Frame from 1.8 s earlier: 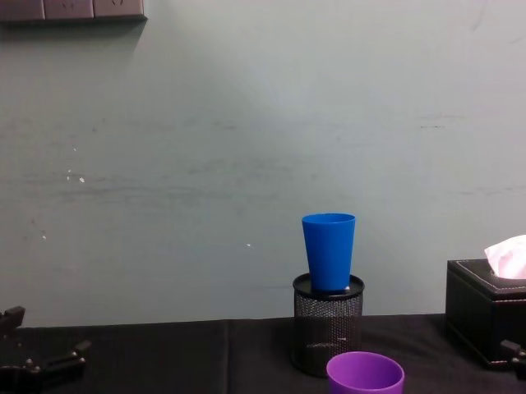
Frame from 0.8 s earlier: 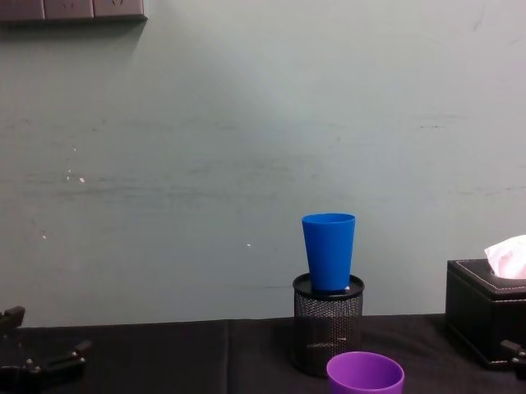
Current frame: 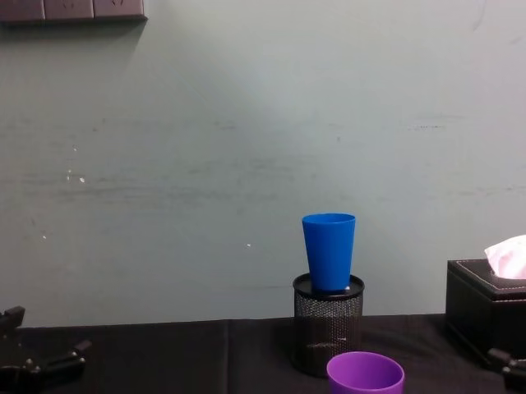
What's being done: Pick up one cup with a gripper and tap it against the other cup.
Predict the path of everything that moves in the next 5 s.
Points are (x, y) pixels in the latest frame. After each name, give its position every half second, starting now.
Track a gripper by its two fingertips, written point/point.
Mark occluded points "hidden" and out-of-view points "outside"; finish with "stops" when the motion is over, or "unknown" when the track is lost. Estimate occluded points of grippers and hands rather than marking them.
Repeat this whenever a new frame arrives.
purple plastic cup: (365, 392) (365, 392) (365, 392) (364, 392) (363, 391) (363, 391) (364, 390) (365, 387) (365, 337) (362, 297) (361, 273)
right gripper: (491, 355)/(524, 337) (436, 392)/(473, 373) (378, 392)/(423, 376) (338, 392)/(387, 374) (329, 392)/(376, 368) (325, 392)/(373, 366) (334, 392)/(368, 369) (338, 392)/(367, 368) (339, 324)/(364, 304) (337, 281)/(362, 263) (336, 255)/(360, 240)

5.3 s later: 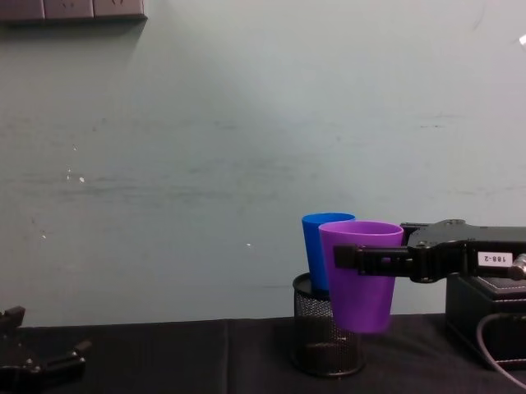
purple plastic cup: (362, 274) (362, 275) (362, 275) (362, 275) (362, 275) (362, 275) (362, 275) (346, 275) (334, 274) (330, 270) (328, 260)
right gripper: (336, 256)/(360, 240) (337, 257)/(361, 241) (337, 257)/(361, 241) (337, 257)/(361, 241) (337, 257)/(361, 241) (337, 257)/(361, 241) (337, 257)/(361, 241) (321, 260)/(345, 244) (309, 259)/(332, 244) (305, 254)/(329, 241) (303, 245)/(326, 233)

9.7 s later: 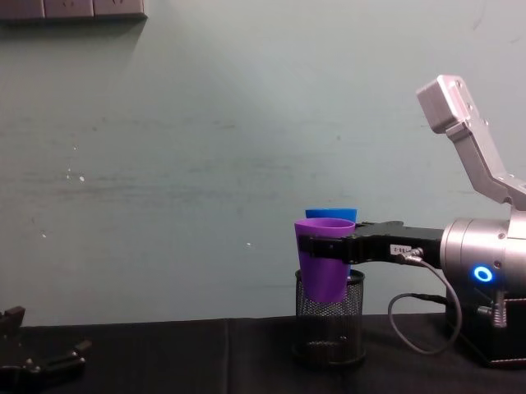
purple plastic cup: (325, 259) (325, 259) (325, 259) (325, 259) (326, 262) (340, 290) (353, 327) (358, 361) (360, 380) (359, 388) (358, 390)
right gripper: (300, 243)/(323, 231) (300, 243)/(323, 231) (300, 243)/(323, 231) (300, 243)/(323, 231) (301, 248)/(325, 234) (313, 275)/(340, 258) (325, 317)/(354, 295) (331, 359)/(361, 332) (332, 382)/(363, 354) (330, 392)/(362, 364) (327, 392)/(362, 366)

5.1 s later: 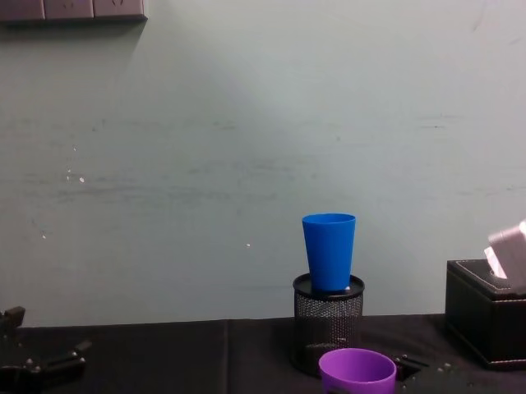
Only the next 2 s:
right gripper: (326, 392)/(362, 366) (320, 392)/(371, 362) (334, 329)/(385, 297) (367, 321)/(425, 298) (399, 313)/(465, 298)

